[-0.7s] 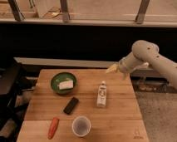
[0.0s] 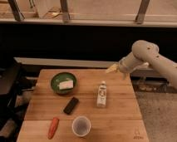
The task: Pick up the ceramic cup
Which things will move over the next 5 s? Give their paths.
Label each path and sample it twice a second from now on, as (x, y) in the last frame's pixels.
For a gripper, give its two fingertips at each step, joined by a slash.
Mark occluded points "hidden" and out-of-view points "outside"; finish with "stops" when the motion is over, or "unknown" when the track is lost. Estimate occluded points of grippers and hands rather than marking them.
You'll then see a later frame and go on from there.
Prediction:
robot's right gripper: (106, 74)/(122, 79) (106, 74)/(122, 79) (106, 74)/(122, 79) (106, 74)/(122, 79) (101, 77)/(117, 80) (91, 85)/(107, 85) (83, 96)/(99, 93) (83, 97)/(99, 93) (77, 110)/(93, 101) (72, 123)/(87, 111) (73, 127)/(88, 117)

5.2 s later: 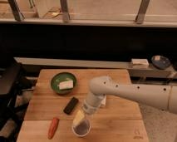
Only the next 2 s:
white ceramic cup: (81, 127) (81, 127) (81, 126) (79, 114) (77, 106)
robot's right gripper: (74, 126)/(89, 117) (78, 126)/(93, 118) (82, 123)/(88, 119) (82, 113)/(83, 113) (84, 105)/(85, 104)

